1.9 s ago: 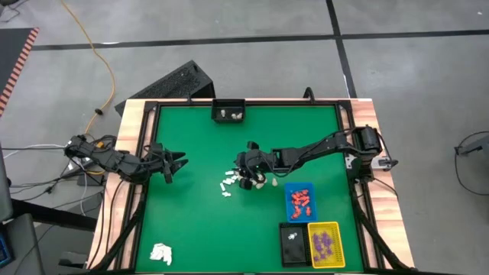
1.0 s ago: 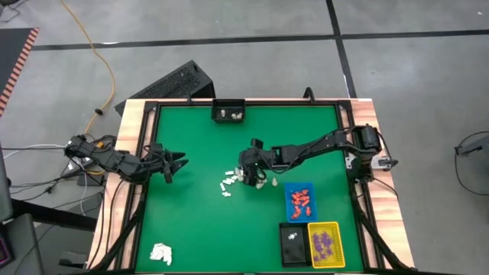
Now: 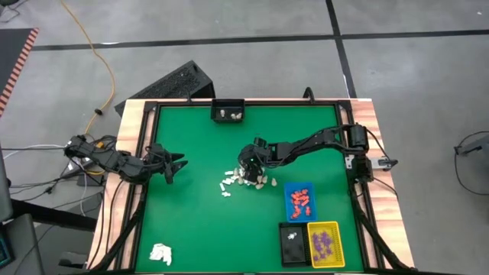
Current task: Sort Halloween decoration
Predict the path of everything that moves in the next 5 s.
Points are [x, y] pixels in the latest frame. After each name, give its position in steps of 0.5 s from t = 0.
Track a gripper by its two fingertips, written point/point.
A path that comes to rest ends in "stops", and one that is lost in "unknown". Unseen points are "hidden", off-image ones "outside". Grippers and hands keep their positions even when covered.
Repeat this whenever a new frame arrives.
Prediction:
small red decoration: hidden hidden [261, 181] [289, 198] [295, 199] [295, 196] [295, 196] hidden hidden [297, 195] [297, 195]
robot's left gripper: [185, 155]/[188, 161] [185, 155]/[188, 161] [185, 155]/[188, 161] [185, 156]/[188, 162] [185, 156]/[188, 162] [185, 156]/[188, 162] [183, 151]/[184, 158] [181, 149]/[183, 157] [187, 171]/[184, 181] [186, 179]/[182, 188] [187, 176]/[184, 184]
robot's right gripper: [245, 164]/[247, 156] [245, 160]/[246, 159] [255, 159]/[255, 158] [300, 185]/[300, 185] [306, 196]/[307, 194] [305, 198]/[307, 192] [302, 201]/[305, 193] [296, 201]/[299, 194] [256, 189]/[257, 180] [254, 172]/[255, 165] [262, 172]/[263, 164]

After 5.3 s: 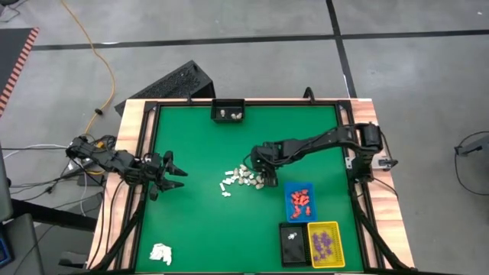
small beige skull: hidden hidden hidden hidden hidden [230, 127] [229, 105] hidden hidden hidden [224, 108]
robot's right gripper: [263, 174]/[263, 163] [260, 174]/[260, 163] [260, 174]/[260, 167] [259, 171]/[259, 168] [244, 155]/[245, 153] [230, 130]/[232, 127] [230, 106]/[231, 105] [233, 105]/[235, 104] [231, 108]/[238, 103] [241, 145]/[244, 139] [238, 167]/[240, 159]

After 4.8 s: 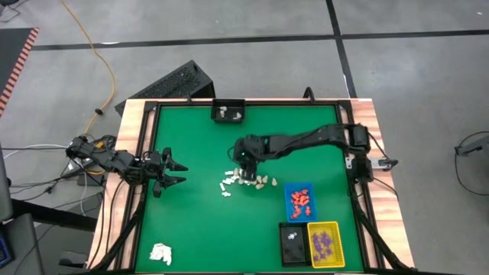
robot's right gripper: [241, 164]/[242, 156] [242, 168]/[244, 160] [243, 164]/[245, 156] [247, 166]/[251, 159] [250, 165]/[254, 159] [252, 163]/[253, 161] [245, 150]/[247, 149] [233, 119]/[234, 118] [230, 107]/[232, 106] [231, 104]/[234, 103] [230, 108]/[236, 104]

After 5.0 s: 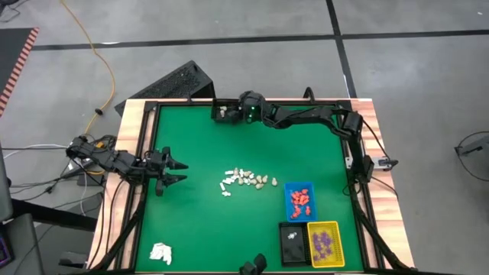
small beige skull: [274, 182] [274, 182] hidden hidden hidden hidden hidden [270, 162] hidden hidden hidden
robot's right gripper: [230, 108]/[236, 104] [260, 147]/[263, 140] [272, 184]/[274, 176] [273, 182]/[277, 175] [275, 184]/[280, 177] [276, 182]/[277, 180] [269, 175]/[270, 174] [245, 150]/[245, 150] [266, 153]/[268, 150] [266, 162]/[272, 152] [268, 161]/[273, 154]

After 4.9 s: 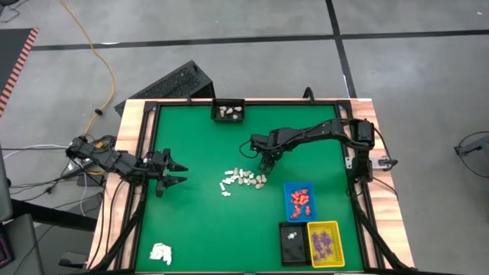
robot's right gripper: [267, 163]/[273, 154] [267, 158]/[271, 152] [267, 156]/[269, 154] [241, 136]/[243, 134] [230, 110]/[232, 108] [230, 110]/[237, 105] [256, 148]/[260, 141] [264, 172]/[269, 165] [262, 178]/[266, 170] [262, 181]/[266, 174] [264, 174]/[268, 168]

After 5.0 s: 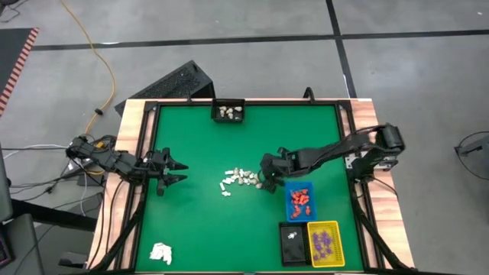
robot's right gripper: [264, 174]/[268, 168] [280, 177]/[282, 169] [280, 183]/[283, 174] [278, 183]/[281, 174] [279, 183]/[282, 176] [279, 180]/[280, 178] [268, 166]/[268, 166] [270, 187]/[270, 178] [269, 189]/[272, 179] [269, 186]/[272, 179] [270, 183]/[271, 180]

